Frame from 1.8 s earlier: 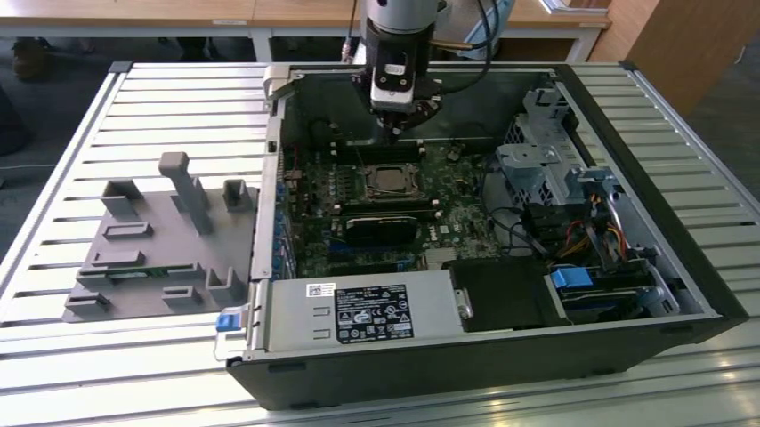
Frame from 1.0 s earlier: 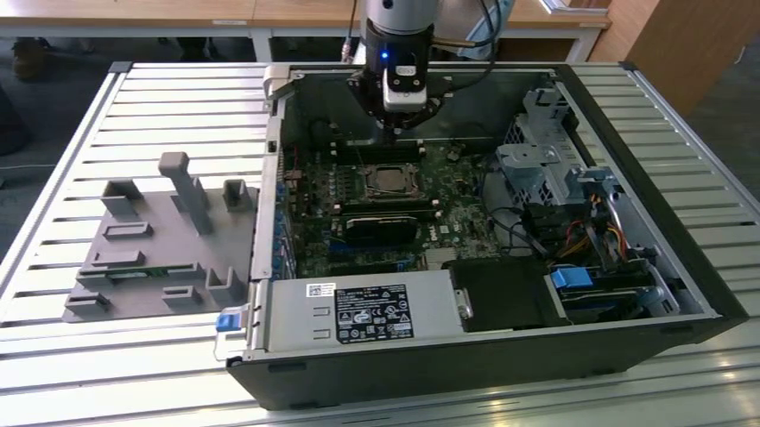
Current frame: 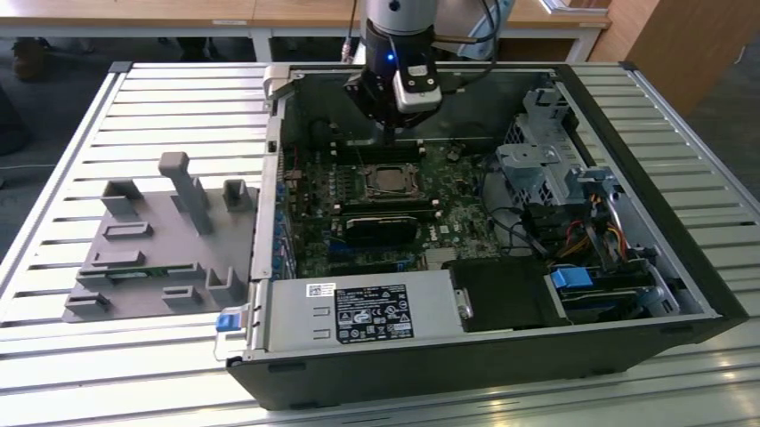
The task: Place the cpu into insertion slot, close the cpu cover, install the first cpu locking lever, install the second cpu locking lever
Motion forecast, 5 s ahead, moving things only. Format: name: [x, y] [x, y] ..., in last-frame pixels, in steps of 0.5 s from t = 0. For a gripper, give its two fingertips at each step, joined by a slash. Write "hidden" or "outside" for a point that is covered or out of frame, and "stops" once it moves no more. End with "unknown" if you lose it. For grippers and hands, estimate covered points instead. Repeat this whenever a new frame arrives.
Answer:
gripper: [389, 152]/[388, 152] [389, 152]/[387, 152] [388, 152]/[387, 152] [383, 152]/[382, 152] [378, 153]/[377, 153] [378, 153]/[377, 153] [369, 155]/[368, 155] [362, 156]/[360, 156] [357, 157]/[356, 157] [351, 159]/[350, 159] [349, 158]/[348, 158]

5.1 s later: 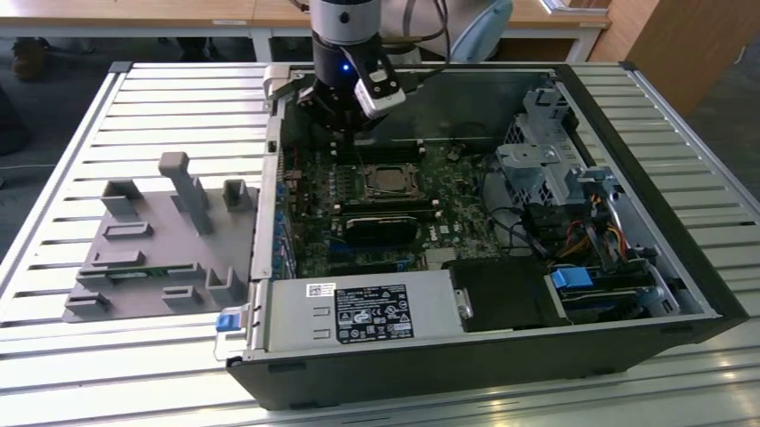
metal CPU locking lever: [359, 153] [359, 153] [359, 153] [359, 153] [359, 153] [359, 153] [360, 152] [364, 152] [368, 152] [375, 155] [378, 155]
gripper: [348, 158]/[347, 158] [346, 157]/[345, 157] [345, 155]/[344, 155] [345, 154]/[344, 154] [345, 153]/[344, 153] [346, 152]/[344, 152] [350, 152]/[349, 152] [357, 151]/[356, 151] [367, 151]/[366, 151] [379, 151]/[378, 151] [378, 149]/[377, 149]

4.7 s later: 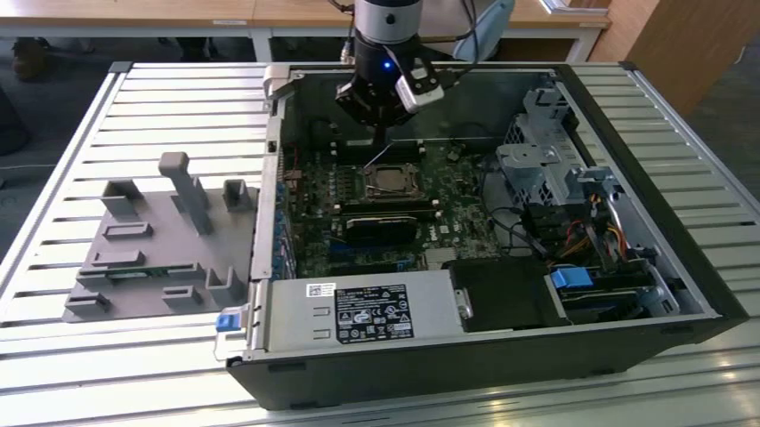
gripper: [379, 150]/[378, 150] [378, 150]/[377, 150] [379, 153]/[378, 153] [381, 152]/[379, 152] [383, 152]/[382, 152] [385, 153]/[384, 153] [388, 155]/[387, 155] [391, 156]/[390, 156] stops

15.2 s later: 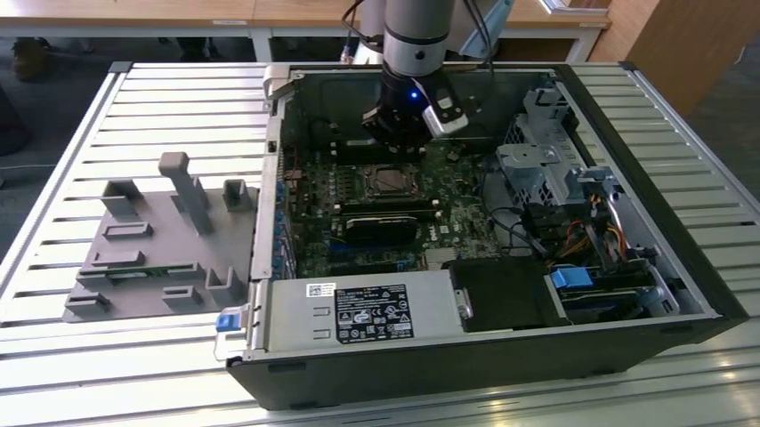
gripper: [399, 169]/[398, 169] [400, 171]/[399, 171] [401, 174]/[399, 174] [401, 166]/[400, 166] [402, 160]/[401, 160] [404, 167]/[403, 167] [406, 176]/[405, 176] [406, 179]/[405, 179] [406, 179]/[404, 179] [407, 186]/[406, 186] [406, 190]/[405, 190]

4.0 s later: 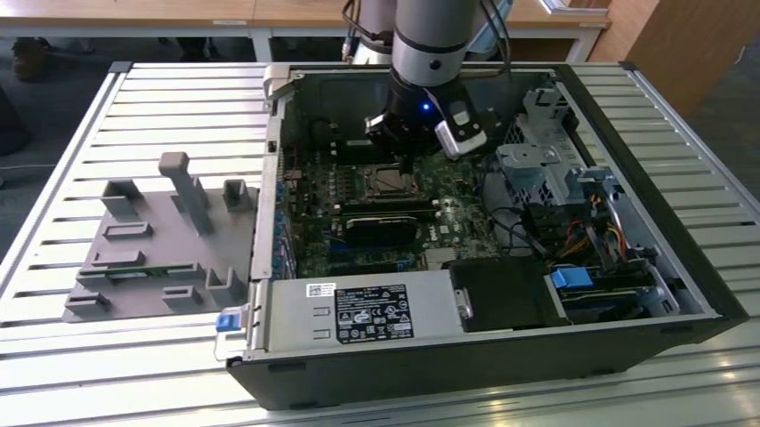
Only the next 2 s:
gripper: [406, 179]/[404, 179] [407, 186]/[406, 186] [406, 190]/[405, 190] [399, 192]/[398, 192] [388, 195]/[387, 195]

